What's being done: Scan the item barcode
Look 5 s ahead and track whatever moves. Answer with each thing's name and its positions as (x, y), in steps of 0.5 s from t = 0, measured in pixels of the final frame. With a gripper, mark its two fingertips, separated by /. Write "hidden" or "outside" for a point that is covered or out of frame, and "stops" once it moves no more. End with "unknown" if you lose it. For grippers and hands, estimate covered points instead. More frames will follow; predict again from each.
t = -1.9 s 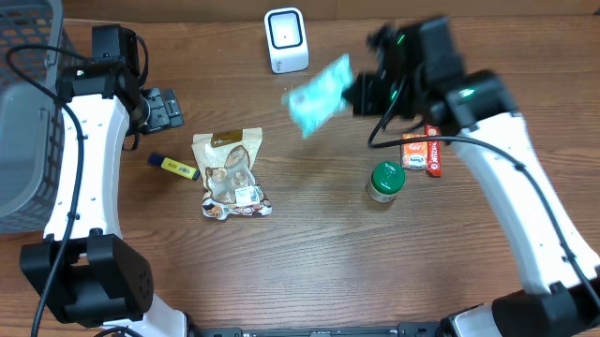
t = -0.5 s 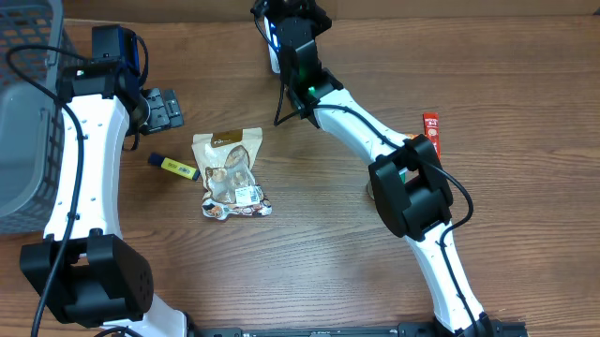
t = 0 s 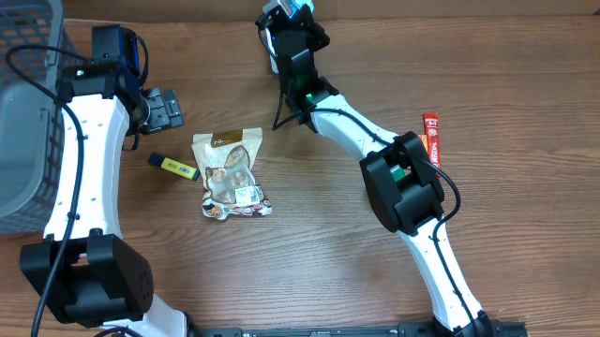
teal wipes packet: (297, 6) (292, 14) (285, 30) (278, 36) (284, 7) (397, 92) (437, 127) (461, 153) stops
robot's right gripper: (308, 10)/(308, 10) (301, 21)/(301, 21) (286, 41)/(286, 41) (277, 50)/(277, 50) (297, 20)/(297, 20) (416, 77)/(416, 77) (481, 132)/(481, 132) (467, 146)/(487, 165) (431, 159)/(461, 178) (390, 150)/(430, 164) (374, 164)/(412, 166)

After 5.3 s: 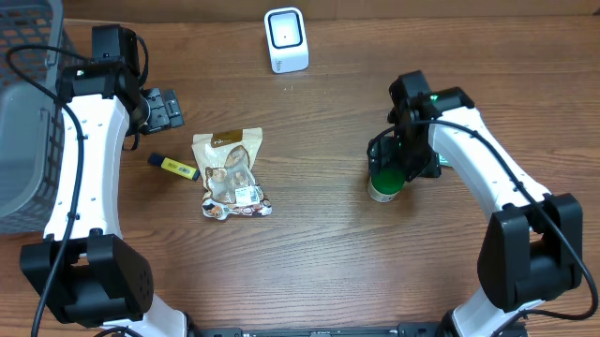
green-lidded jar: (385, 182) (388, 183) (349, 181) (334, 180) (337, 178) (337, 178) (337, 178) (338, 178) (341, 173) (344, 168) (345, 166)
robot's right gripper: (372, 172)/(412, 174) (374, 186)/(403, 187) (324, 179)/(350, 178) (316, 185)/(343, 181) (318, 183)/(358, 179) (318, 180)/(355, 175) (319, 179)/(354, 173) (321, 181)/(353, 175) (329, 165)/(356, 165) (330, 164)/(358, 166) (329, 165)/(364, 168)

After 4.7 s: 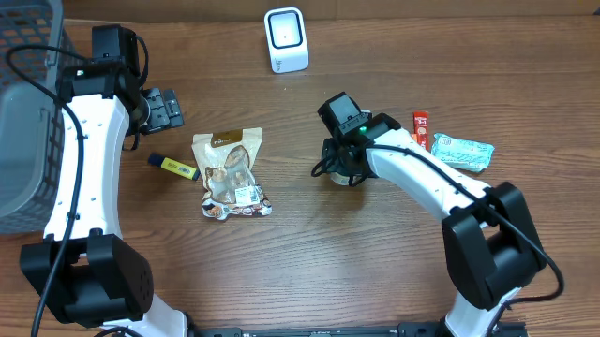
green-lidded jar: (345, 166) (345, 166) (346, 165) (348, 164) (347, 163) (348, 163) (340, 133) (321, 70) (298, 20) (284, 7) (287, 6)
robot's right gripper: (331, 164)/(362, 166) (329, 167)/(363, 170) (334, 172)/(368, 177) (329, 161)/(364, 166) (331, 171)/(364, 174) (332, 169)/(362, 172) (331, 143)/(359, 147) (314, 97)/(343, 100) (284, 19)/(311, 17) (276, 13)/(300, 11) (279, 4)/(304, 2)

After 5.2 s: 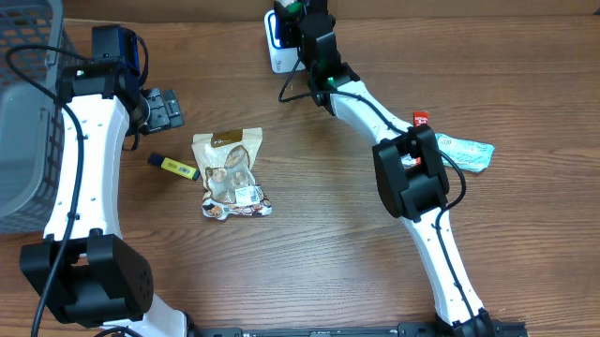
green-lidded jar: (289, 6) (293, 5) (375, 58) (400, 87) (419, 103) (450, 107) (449, 109) (444, 127) stops
robot's right gripper: (281, 7)/(306, 5) (285, 6)/(311, 5) (379, 40)/(408, 45) (375, 106)/(401, 110) (422, 99)/(447, 107) (443, 103)/(466, 113) (441, 105)/(467, 116) (440, 108)/(468, 120) (433, 105)/(468, 121) (434, 118)/(470, 137) (426, 129)/(459, 145)

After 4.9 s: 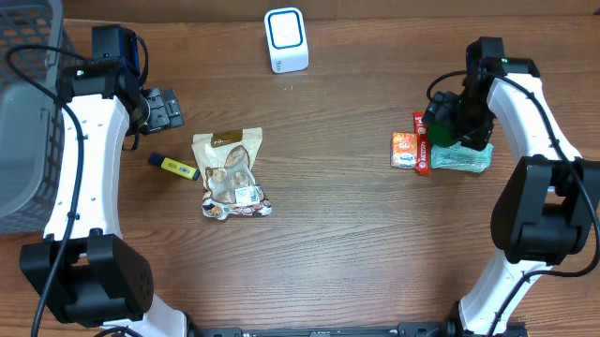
robot's right gripper: (427, 126)/(461, 143) (427, 132)/(456, 147) (427, 130)/(456, 145) (427, 133)/(456, 147) (427, 132)/(457, 147) (428, 138)/(453, 151) (436, 123)/(462, 136) (436, 129)/(462, 141) (435, 125)/(464, 139) (431, 121)/(471, 139) (406, 78)/(440, 93)

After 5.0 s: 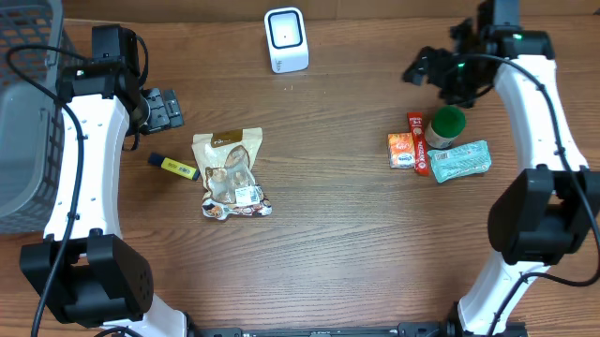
beige and brown snack pouch: (231, 174) (231, 174) (231, 174) (231, 174) (231, 174) (236, 174) (259, 172) (265, 170) (268, 172) (268, 177) (268, 182)
robot's right gripper: (406, 78)/(440, 93) (269, 124)/(306, 118) (187, 172)/(223, 145) (193, 182)/(221, 161) (189, 171)/(204, 157) (221, 164)/(245, 149) (260, 171)/(288, 158) (276, 153)/(314, 144) (279, 179)/(315, 171) (278, 181)/(314, 177) (286, 186)/(300, 186)

